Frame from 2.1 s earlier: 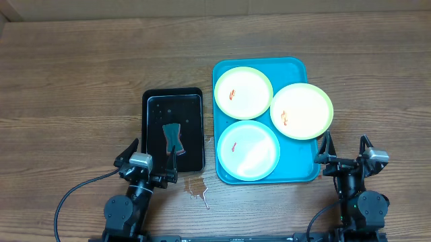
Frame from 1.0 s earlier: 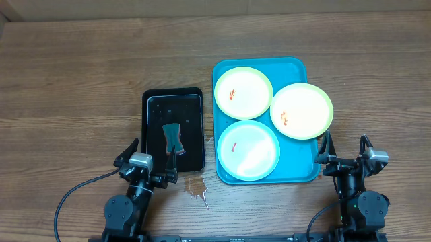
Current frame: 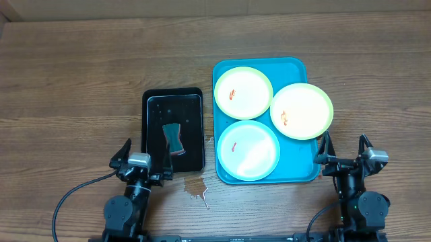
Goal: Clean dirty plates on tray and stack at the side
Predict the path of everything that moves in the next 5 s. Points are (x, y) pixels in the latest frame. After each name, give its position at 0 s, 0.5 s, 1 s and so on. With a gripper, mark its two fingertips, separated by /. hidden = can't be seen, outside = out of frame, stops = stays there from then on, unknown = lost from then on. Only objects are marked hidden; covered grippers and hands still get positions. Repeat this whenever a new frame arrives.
green and orange sponge: (173, 139) (173, 139) (173, 139) (173, 139) (173, 139) (173, 139) (173, 139) (174, 138) (174, 127) (174, 130) (174, 126)
robot's left gripper: (130, 140)/(167, 144) (127, 129)/(167, 138) (142, 94)/(179, 102) (155, 105)/(189, 107) (162, 113)/(192, 113) (168, 127)/(188, 125) (167, 142)/(179, 140) (174, 142)/(174, 142) (170, 121)/(170, 121) (174, 131)/(174, 131) (175, 133)/(175, 133)
robot's right gripper: (326, 132)/(360, 135) (315, 134)/(349, 128) (318, 101)/(354, 105) (285, 117)/(305, 121) (273, 145)/(287, 148) (280, 149)/(283, 150) (280, 148)/(283, 149) stops

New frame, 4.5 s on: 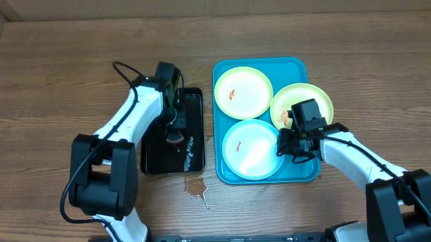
green and orange sponge: (174, 130) (174, 126) (174, 122) (174, 118) (216, 125) (249, 132) (241, 139) (246, 136) (246, 133) (246, 130) (253, 131)
robot's left gripper: (174, 131)/(174, 131) (175, 133)/(175, 133) (176, 137)/(177, 137) (174, 117)/(174, 117) (204, 112)/(204, 112) (254, 138)/(254, 138) (233, 140)/(233, 140) (256, 141)/(256, 141) (234, 152)/(234, 152) (229, 130)/(229, 130) (257, 132)/(257, 132)

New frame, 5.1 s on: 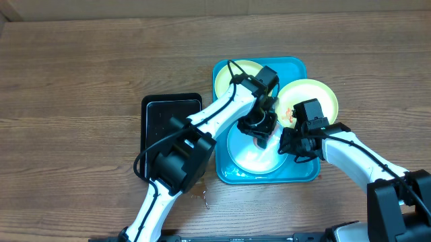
green and orange sponge: (261, 136) (246, 133) (231, 130) (214, 132) (192, 138) (172, 143) (172, 142) (172, 142) hidden hidden hidden
light blue plate: (257, 144) (255, 143) (254, 141) (253, 141) (253, 141) (253, 140) (252, 130) (206, 118) (187, 122) (177, 125) (178, 126)
robot's left gripper: (267, 138)/(267, 139) (256, 158)/(256, 158) (227, 144)/(227, 144) (212, 119)/(213, 119) (168, 125)/(168, 125) (165, 140)/(178, 138) (124, 114)/(146, 106) (93, 111)/(126, 93) stops
robot's right gripper: (285, 145)/(287, 146) (286, 146)/(287, 146) (283, 147)/(284, 147) (283, 147)/(284, 147) (283, 147)/(283, 147) (283, 148)/(284, 148) (285, 126)/(285, 126) (239, 109)/(239, 108) (216, 115)/(217, 114) (209, 115)/(209, 115) (203, 121)/(203, 121)

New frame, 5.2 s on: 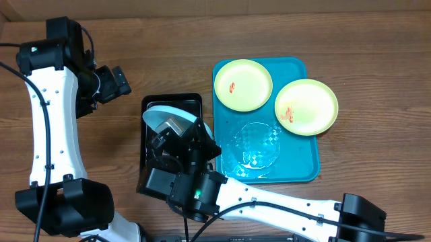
light blue plate: (178, 126) (185, 119) (192, 111) (199, 104) (291, 117) (383, 130) (373, 131) (363, 132) stops
yellow plate: (306, 107) (306, 107) (306, 107) (306, 107) (306, 107) (306, 107) (306, 107) (306, 107) (306, 107) (307, 112) (280, 127)
robot's right gripper: (203, 121)/(203, 121) (204, 120)/(204, 120) (204, 120)/(204, 120) (232, 99)/(232, 99) (366, 80)/(366, 80) (399, 155)/(399, 155) (365, 155)/(372, 162) (337, 94)/(355, 103) (333, 107)/(344, 112) (336, 122)/(336, 122) (293, 133)/(293, 133)

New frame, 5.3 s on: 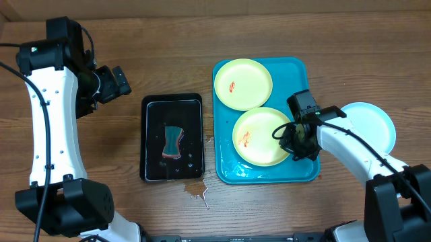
green and orange sponge: (172, 142) (172, 142) (172, 142) (172, 142) (172, 142) (172, 144) (172, 144) (179, 139) (206, 126) (233, 113) (243, 118)
robot's left gripper: (94, 111)/(127, 93) (91, 95)/(124, 77) (129, 102)/(154, 87) (154, 120)/(187, 117) (173, 138)/(179, 137) (172, 142)/(173, 142) (170, 138)/(171, 138) (172, 141)/(173, 141) (175, 119)/(175, 119) (232, 101)/(232, 101) (250, 127)/(250, 127)
robot's right gripper: (291, 149)/(293, 151) (298, 123)/(303, 125) (298, 122)/(305, 123) (299, 124)/(305, 125) (299, 124)/(305, 125) (298, 124)/(305, 125) (299, 127)/(305, 128) (299, 128)/(306, 129) (298, 128)/(307, 131) (295, 130)/(304, 133) (291, 138)/(293, 138)

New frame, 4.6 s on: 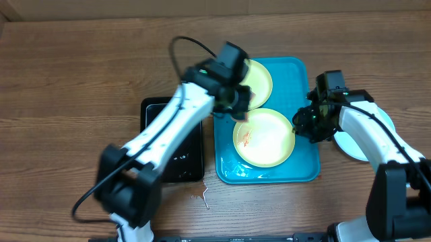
green and orange sponge: (238, 110) (244, 120) (249, 130) (246, 129) (243, 126) (243, 128) (244, 129) (244, 126) (250, 128) (266, 139) (249, 143)
robot's left gripper: (243, 107)/(243, 107) (251, 127)/(251, 127) (262, 134)/(262, 134) (234, 126)/(234, 126) (274, 131)/(274, 131) (273, 148)/(273, 148) (238, 128)/(238, 128) (232, 127)/(232, 127) (262, 115)/(262, 115) (279, 137)/(279, 137) (251, 141)/(251, 141)
robot's right gripper: (293, 132)/(301, 135) (291, 138)/(292, 138) (290, 139)/(290, 139) (289, 140)/(289, 140) stops

